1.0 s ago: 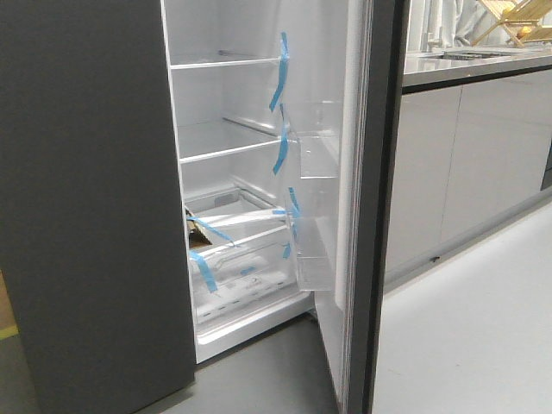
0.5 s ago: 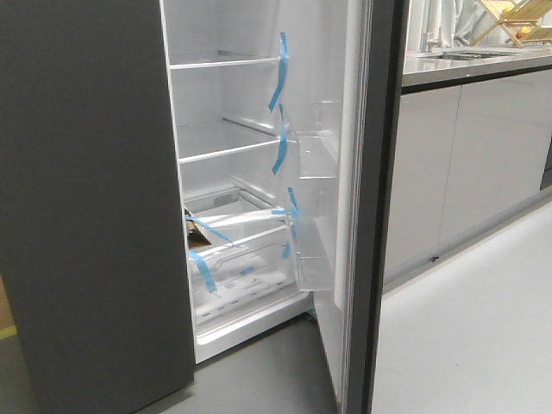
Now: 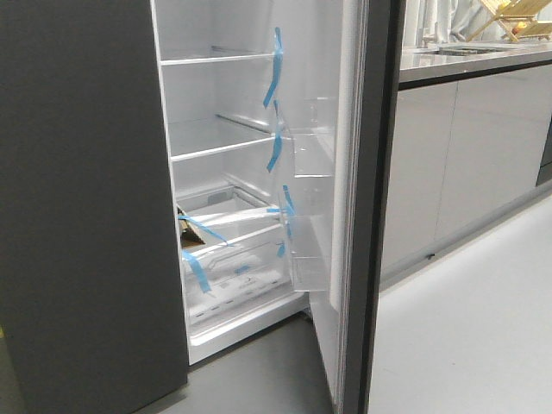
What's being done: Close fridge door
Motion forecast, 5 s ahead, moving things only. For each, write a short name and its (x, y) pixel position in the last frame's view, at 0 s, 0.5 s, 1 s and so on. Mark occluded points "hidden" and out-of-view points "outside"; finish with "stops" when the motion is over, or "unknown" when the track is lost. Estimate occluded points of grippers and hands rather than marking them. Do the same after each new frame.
dark gray fridge door: (348, 200) (335, 202) (323, 204) (333, 205) (353, 205) (377, 206) (393, 212) stops

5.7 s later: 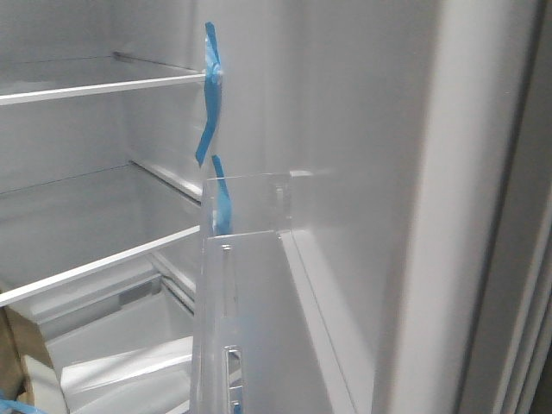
dark gray fridge door: (393, 214) (391, 214) (371, 212) (208, 208) (166, 207) stops

